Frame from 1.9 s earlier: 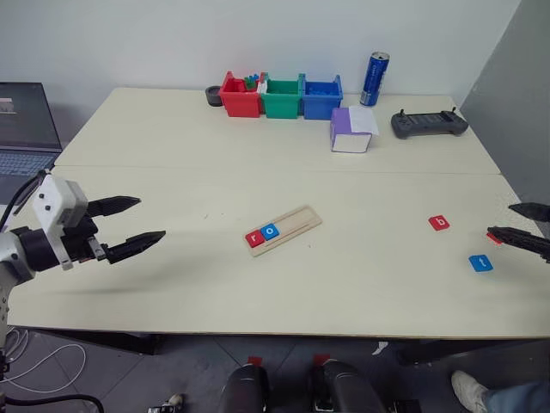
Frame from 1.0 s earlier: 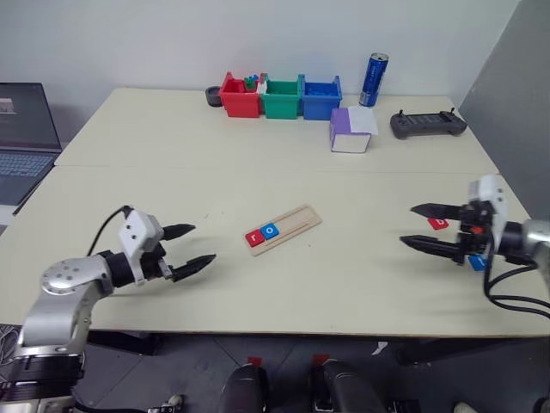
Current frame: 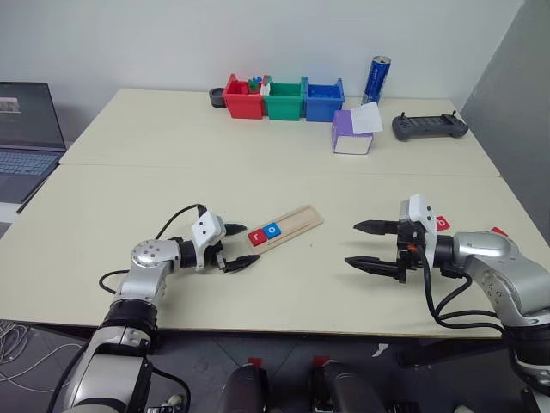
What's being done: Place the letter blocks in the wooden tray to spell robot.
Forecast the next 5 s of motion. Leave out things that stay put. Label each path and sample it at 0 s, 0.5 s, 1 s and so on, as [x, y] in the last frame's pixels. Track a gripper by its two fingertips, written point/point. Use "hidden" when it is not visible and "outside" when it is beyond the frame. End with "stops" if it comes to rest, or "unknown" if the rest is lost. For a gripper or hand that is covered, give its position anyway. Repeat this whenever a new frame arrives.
wooden tray: [284, 230] [288, 229] [308, 242] [328, 255] [332, 259] [330, 259] stops
red letter r block: [257, 237] [261, 236] [278, 245] [295, 252] stops
blue letter o block: [272, 231] [276, 230] [294, 241] [312, 252] [316, 255] [314, 256] stops
left gripper: [247, 228]/[260, 256] [257, 226]/[269, 252] [279, 233]/[286, 261] [299, 241]/[300, 270] [303, 243]/[303, 273] [296, 242]/[296, 274] [265, 240]/[265, 277] [243, 239]/[243, 277] [234, 241]/[234, 279] [227, 242]/[227, 279] [224, 241]/[225, 279]
right gripper: [353, 226]/[345, 259] [351, 229]/[341, 261] [363, 236]/[350, 268] [380, 252]/[365, 284] [382, 254]/[368, 287] [384, 255]/[370, 288] [431, 245]/[412, 273] [473, 239]/[447, 260] [496, 243]/[465, 257] [493, 233]/[459, 242] [461, 226]/[425, 231]

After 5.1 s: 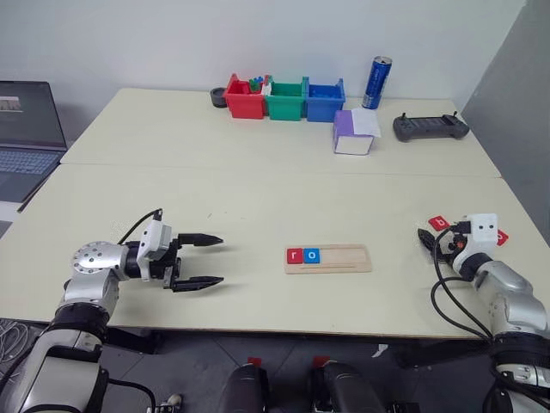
red letter b block: [439, 224] [433, 223] [427, 253] [409, 258] [408, 258] [407, 258] [377, 256] [334, 252] [328, 254] stops
right gripper: [454, 225]/[418, 229] [441, 223]/[419, 225] [437, 258]/[418, 260] [419, 261]/[394, 262] [424, 244]/[409, 263] [411, 248]/[403, 270] [379, 248]/[375, 265] [334, 242]/[334, 261] [328, 244]/[328, 264] [324, 242]/[327, 267] [321, 240]/[325, 270]

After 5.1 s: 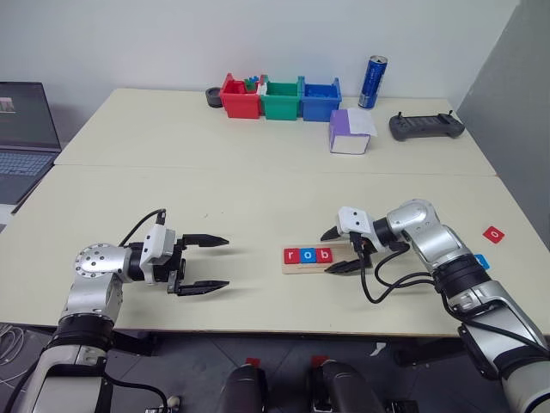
red letter o block: [493, 234] [493, 234] [493, 234] [493, 234] [489, 232] [491, 233] [488, 232] [481, 231] [440, 231] [408, 254] [402, 258]
right gripper: [321, 239]/[325, 270] [323, 241]/[330, 278] [319, 262]/[318, 265] [318, 262]/[317, 265] [425, 223]/[409, 233] [489, 216]/[459, 230] [491, 220]/[463, 229] [488, 226]/[466, 230] [448, 230]/[427, 233] [416, 252]/[397, 256] [417, 251]/[387, 255]

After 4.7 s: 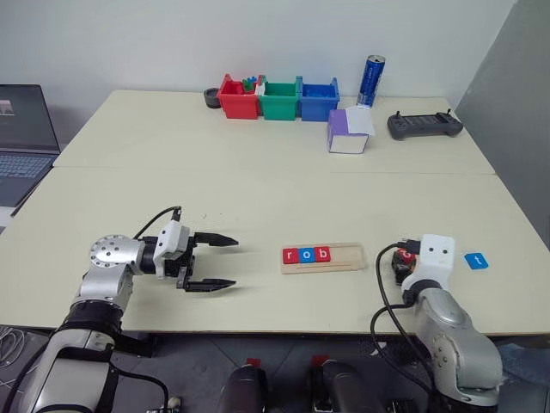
red letter o block: [406, 256] [400, 260] [400, 260] [401, 260] [400, 260] [393, 258] [366, 256] [331, 249] [337, 249] stops
left gripper: [239, 244]/[236, 282] [236, 242]/[235, 281] [230, 244]/[229, 283] [224, 245]/[222, 286] [218, 249]/[218, 289] [219, 250]/[218, 292] [225, 243]/[226, 286] [231, 238]/[233, 280] [225, 253]/[226, 294] [224, 259]/[224, 301] [226, 257]/[226, 300]
right gripper: [414, 253]/[394, 258] [418, 250]/[382, 252] [407, 239]/[397, 263] [401, 239]/[406, 274] [398, 242]/[404, 274] [395, 248]/[398, 267] [369, 248]/[371, 265] [334, 239]/[335, 258] [339, 240]/[340, 257] stops

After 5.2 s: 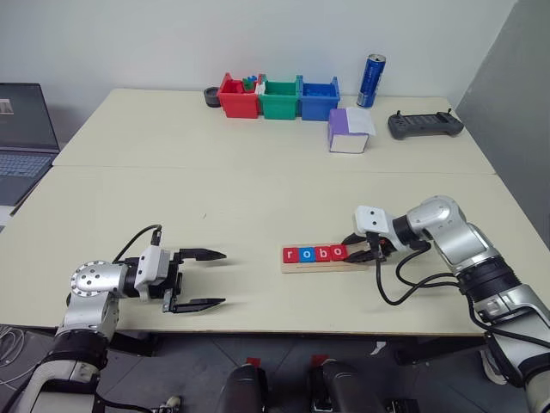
blue letter t block: hidden hidden hidden hidden hidden hidden hidden [475, 260] [475, 260] [462, 268] [409, 268]
left gripper: [227, 256]/[226, 299] [229, 251]/[229, 294] [234, 246]/[232, 288] [223, 257]/[224, 298] [219, 257]/[220, 298] [222, 252]/[222, 293] [225, 246]/[225, 288] [230, 239]/[230, 281] [231, 235]/[231, 276] [221, 240]/[222, 279] [223, 245]/[223, 282]
right gripper: [341, 244]/[343, 260] [339, 238]/[342, 263] [341, 219]/[343, 251] [338, 228]/[338, 231] [335, 237]/[335, 241] [391, 237]/[384, 243] [460, 237]/[446, 246] [513, 247]/[485, 252] [486, 257]/[459, 257] [470, 270]/[450, 268] [418, 270]/[400, 270]

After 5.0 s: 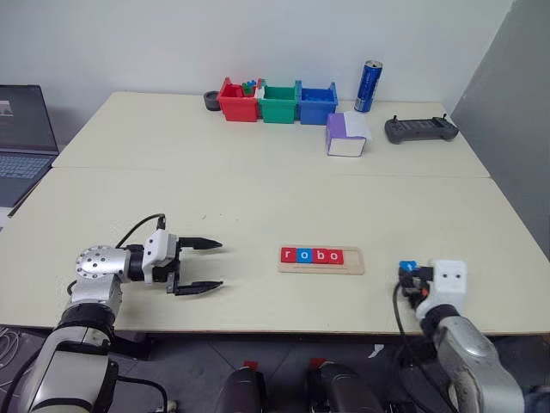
blue letter t block: [409, 268] [407, 266] [405, 265] [409, 267] [378, 248] [372, 244] [372, 244] [372, 244] [392, 254] [415, 269] [409, 262]
left gripper: [223, 245]/[223, 282] [217, 250]/[219, 286] [226, 228]/[227, 268] [227, 231]/[223, 274] [230, 233]/[226, 275] [228, 234]/[225, 275] [223, 234]/[221, 275] [220, 237]/[219, 277] [221, 234]/[220, 274] [226, 229]/[225, 269] [229, 227]/[227, 268]
right gripper: [418, 270]/[400, 270] [425, 266]/[388, 267] [424, 257]/[412, 284] [412, 253]/[410, 282] [396, 262]/[396, 269] [390, 255]/[386, 261] [387, 242]/[375, 255] [380, 235]/[365, 252] [396, 246]/[385, 260] [419, 257]/[411, 280] [414, 246]/[406, 279]

